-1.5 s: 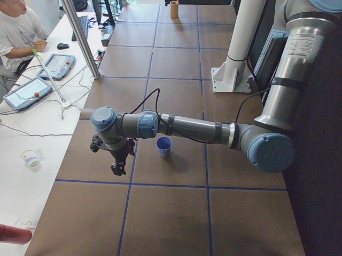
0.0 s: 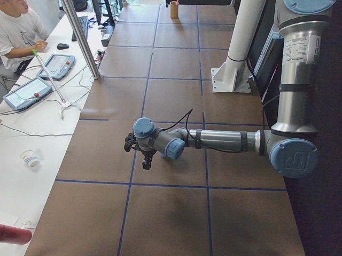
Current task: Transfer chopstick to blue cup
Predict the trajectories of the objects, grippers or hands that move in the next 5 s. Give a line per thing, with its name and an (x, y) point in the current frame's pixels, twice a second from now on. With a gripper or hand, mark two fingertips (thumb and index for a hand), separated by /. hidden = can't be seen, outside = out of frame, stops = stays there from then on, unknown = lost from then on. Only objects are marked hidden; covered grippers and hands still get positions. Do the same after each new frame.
blue cup: (164, 147) (164, 147) (164, 147) (164, 147) hidden hidden (166, 70) (167, 71) (169, 72) stops
robot's left gripper: (149, 167)/(154, 151) (155, 160)/(159, 145) (162, 161)/(165, 146) (164, 157)/(166, 150) (158, 138)/(158, 137) (155, 100)/(155, 99) (164, 77)/(164, 76) (169, 73)/(169, 72) (172, 74)/(172, 74) (173, 76)/(172, 73) (172, 73)/(171, 63)

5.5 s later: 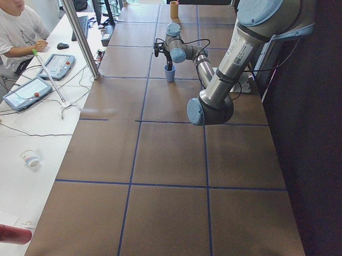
tan wooden cup: (174, 10) (174, 10) (174, 10) (174, 10) (173, 11) (172, 11) (170, 12) (169, 10) stops
hand on the left: (45, 41)/(48, 44) (45, 41)/(48, 44) (45, 42)/(49, 44) (40, 36)/(44, 37) (30, 22)/(32, 21) (19, 9)/(20, 6) (18, 4)/(20, 1) (22, 5)/(24, 1) (21, 6)/(23, 1) stops
robot's left gripper: (169, 71)/(168, 60) (168, 71)/(167, 60) (166, 72)/(165, 61) (167, 73)/(166, 62) (166, 73)/(165, 62) (166, 72)/(165, 61) (165, 73)/(164, 61) (165, 73)/(164, 62) (165, 73)/(164, 62) (163, 73)/(162, 61) (159, 73)/(157, 61)
robot's right gripper: outside outside (174, 0)/outside (176, 2)/outside (177, 4)/(180, 1) (179, 4)/(179, 4) (179, 3)/(179, 3) outside outside outside (167, 3)/(168, 3)

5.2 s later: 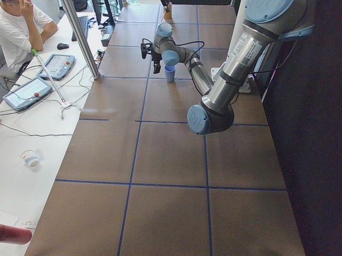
pink chopstick: (163, 19) (167, 34) (169, 42) hidden hidden hidden (174, 65) stops
hand on the left: (20, 5)/(20, 1) (17, 8)/(19, 3) (14, 8)/(17, 4) (14, 8)/(15, 4) (14, 8)/(14, 4) (15, 8)/(15, 3) (17, 7)/(19, 3) (20, 7)/(22, 2) (23, 6)/(25, 2) stops
robot's left gripper: (155, 74)/(153, 62) (147, 79)/(146, 67) (145, 81)/(144, 69) (144, 83)/(144, 71) (145, 83)/(144, 70) (142, 94)/(143, 81) (137, 121)/(141, 107) (124, 146)/(132, 131) (125, 169)/(134, 152) stops
robot's right gripper: (168, 14)/(169, 14) (172, 31)/(173, 31) (175, 36)/(175, 36) (176, 42)/(177, 42) (178, 52)/(178, 52) (167, 38)/(170, 37) (159, 18)/(162, 16) (162, 8)/(162, 4) (168, 1)/outside stops

